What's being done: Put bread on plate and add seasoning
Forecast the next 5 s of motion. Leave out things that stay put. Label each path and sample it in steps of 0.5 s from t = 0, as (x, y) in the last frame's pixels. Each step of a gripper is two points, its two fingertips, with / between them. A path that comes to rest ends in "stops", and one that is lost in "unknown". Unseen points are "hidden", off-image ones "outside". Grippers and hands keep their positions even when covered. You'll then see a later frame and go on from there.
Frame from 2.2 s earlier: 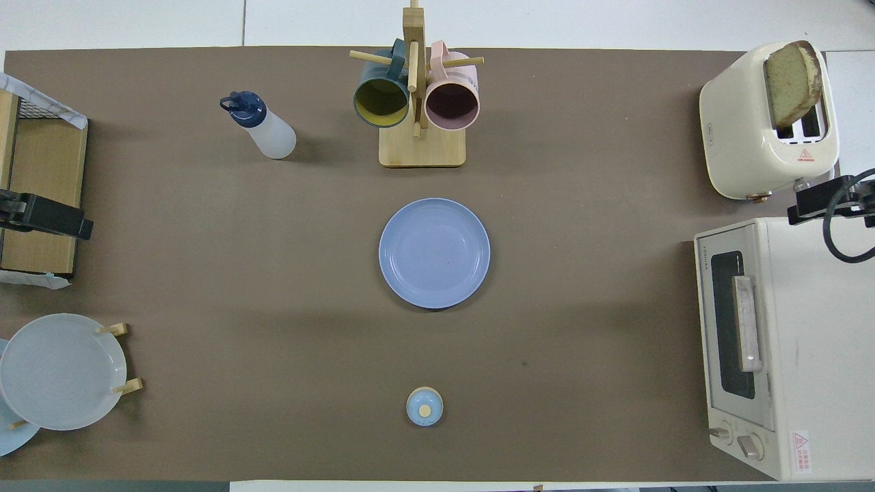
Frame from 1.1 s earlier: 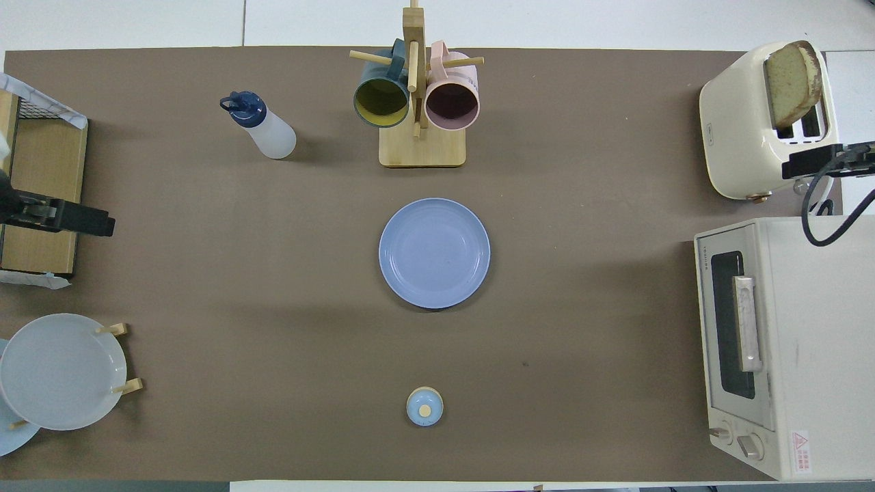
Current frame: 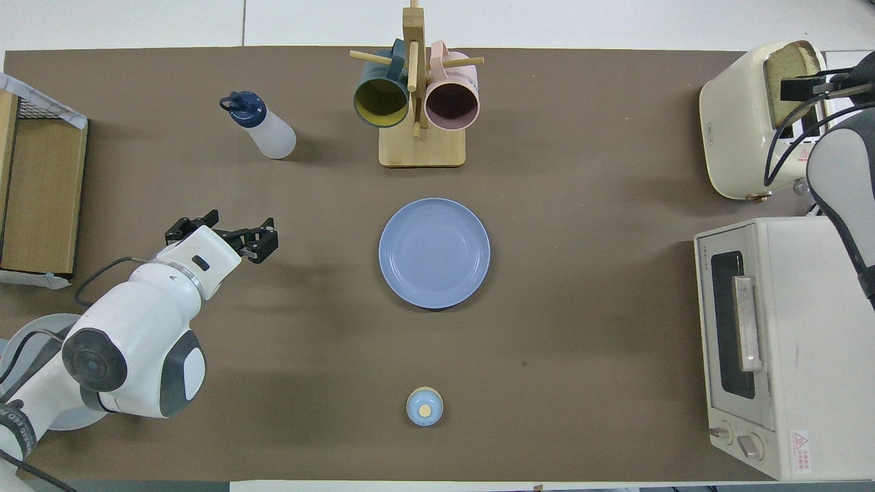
slice of bread: (793, 85) (795, 84) (814, 97) (691, 142) (549, 196) (460, 241) (435, 231) (422, 246) (432, 255) (444, 255) (450, 256)
robot's left gripper: (266, 219)/(215, 213) (284, 208)/(236, 205) (290, 191)/(243, 190) (310, 177)/(262, 180) (300, 151)/(251, 154) (283, 128)/(234, 133) (290, 125)/(240, 125) (291, 124)/(241, 124) (296, 124)/(247, 126) (289, 121)/(255, 124) (283, 118)/(255, 121)
robot's right gripper: (854, 71)/(786, 83) (818, 79)/(795, 82) (832, 96)/(825, 97) (783, 106)/(777, 107) (563, 189)/(558, 190) (463, 241)/(458, 242) (439, 231)/(434, 232) (429, 247)/(425, 247) (447, 258)/(443, 259) (483, 253)/(448, 252) (502, 246)/(450, 243)

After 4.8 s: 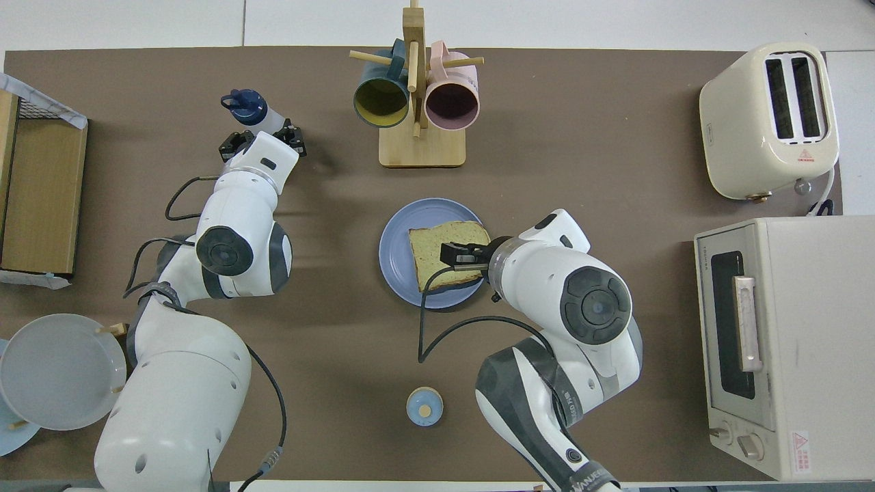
seasoning bottle with blue cap: (262, 124) (250, 114) (232, 102) (233, 161) (283, 242) (297, 278) (301, 291) stops
robot's left gripper: (286, 120)/(257, 123) (273, 110)/(247, 113) (258, 114)/(230, 109) (251, 186)/(227, 167) (281, 267)/(269, 239) (287, 300)/(283, 269) (293, 316)/(291, 285) (302, 319)/(300, 288) (306, 319)/(303, 288) stops
robot's right gripper: (503, 251)/(452, 248) (501, 241)/(446, 237) (484, 247)/(426, 233) (464, 267)/(407, 243) (417, 300)/(360, 272) (404, 301)/(361, 278) (382, 277)/(361, 265) (366, 276)/(345, 263) (357, 283)/(338, 271) stops

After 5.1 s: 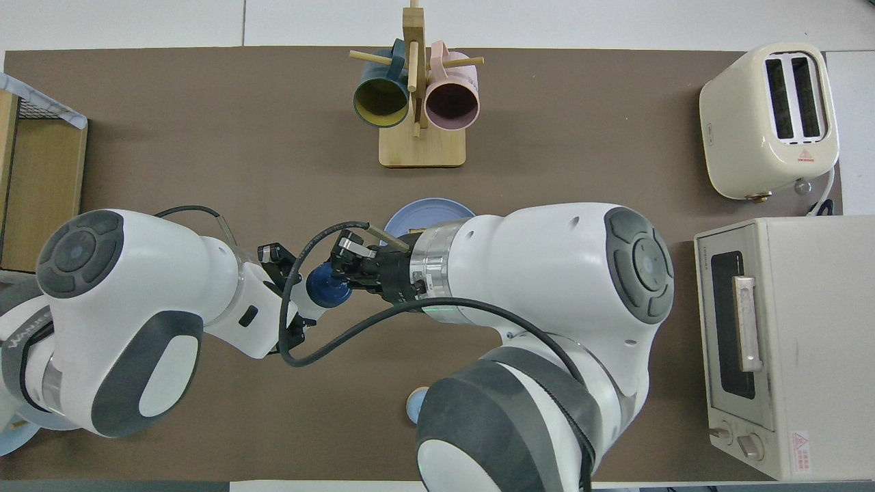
seasoning bottle with blue cap: (305, 294) (308, 291) (313, 288) (316, 290) (316, 292) (315, 282) (332, 261) (352, 267) (349, 271) stops
robot's left gripper: (308, 319)/(306, 288) (308, 317)/(305, 285) (313, 308)/(309, 276) (315, 316)/(312, 285) (311, 317)/(308, 286) (303, 305)/(296, 274) (308, 290)/(299, 259) (325, 300)/(318, 269) (323, 300)/(320, 270) (311, 282)/(309, 252) (312, 279)/(312, 249)
robot's right gripper: (352, 279)/(338, 270) (348, 275)/(340, 269) (360, 258)/(353, 251) (373, 236)/(369, 231) (419, 247)/(391, 216) (657, 226)/(593, 217) (830, 207)/(749, 208) (832, 217)/(754, 217) (818, 219)/(742, 219) (826, 235)/(750, 236) (836, 225)/(760, 225)

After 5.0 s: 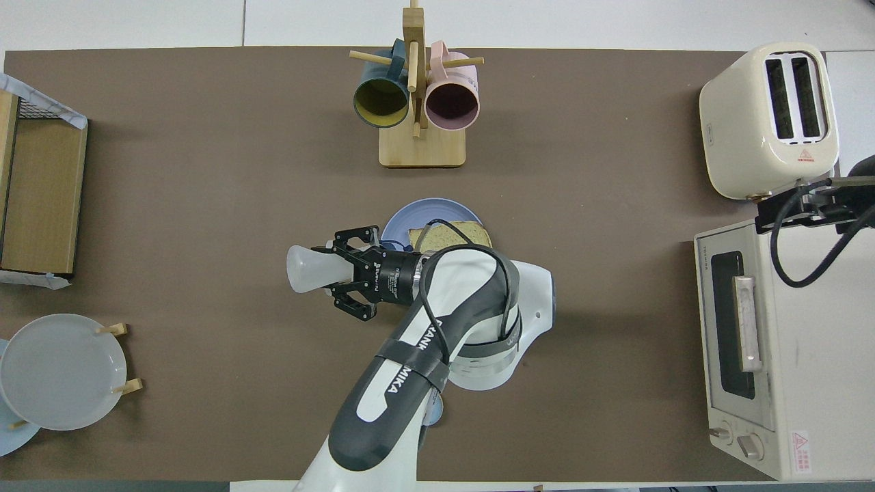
seasoning bottle with blue cap: (343, 268) (346, 256) (362, 267) (338, 246) (374, 265) (343, 241) (359, 248) (347, 247) (312, 213) (277, 161) (238, 153)
robot's left gripper: (312, 279)/(312, 249) (317, 263)/(319, 234) (335, 278)/(339, 249) (306, 252)/(310, 223) (346, 273)/(354, 245) (314, 250)/(319, 221) (327, 253)/(333, 225) (316, 252)/(318, 223) (286, 244)/(276, 213) (254, 206)/(227, 182) (256, 179)/(225, 167)

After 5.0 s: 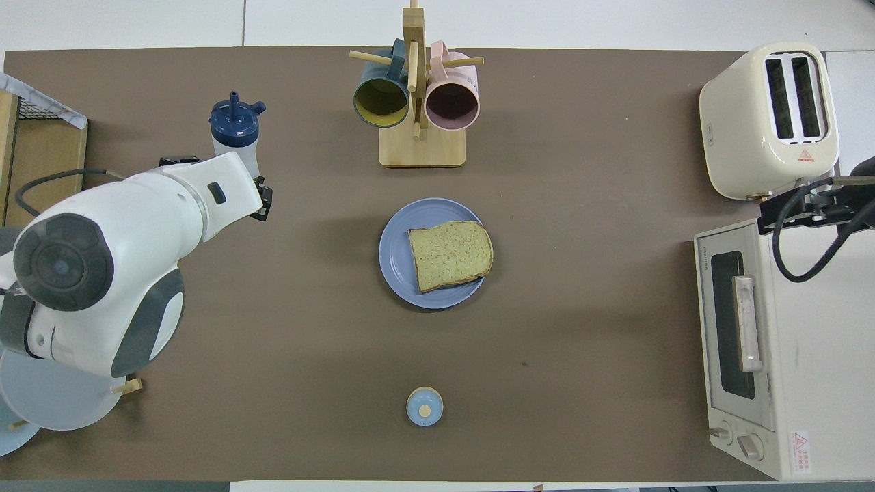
seasoning bottle with blue cap: (238, 153) (247, 162) (265, 160) (273, 149) (259, 146) stops
robot's left gripper: (256, 179)/(225, 167) (274, 169)/(245, 163) (290, 165)/(263, 159) (290, 148)/(264, 142) (272, 146)/(250, 140) (279, 152)/(243, 143) (283, 159)/(236, 148) (278, 174)/(230, 164) (326, 228)/(279, 218) (329, 227)/(272, 224) (224, 214)/(154, 208)

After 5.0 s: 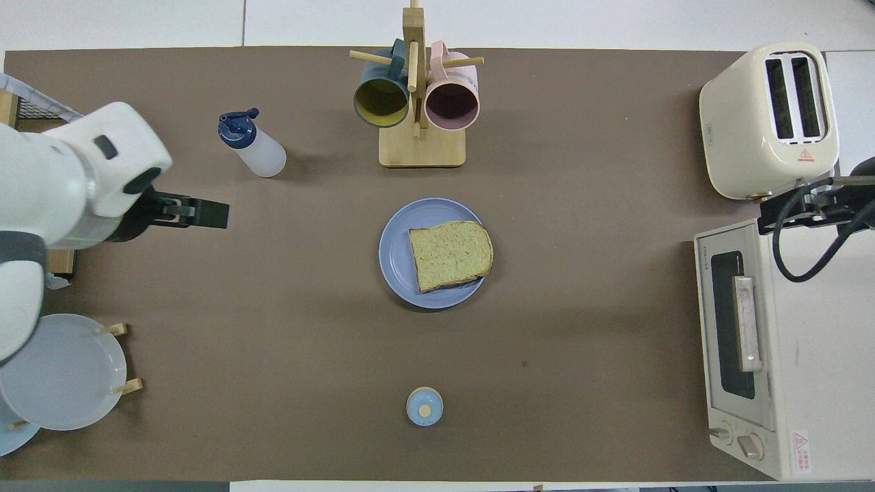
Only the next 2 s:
robot's left gripper: (222, 214)/(153, 208) (72, 238)/(2, 218) (60, 238)/outside (75, 228)/outside (76, 234)/(0, 226)

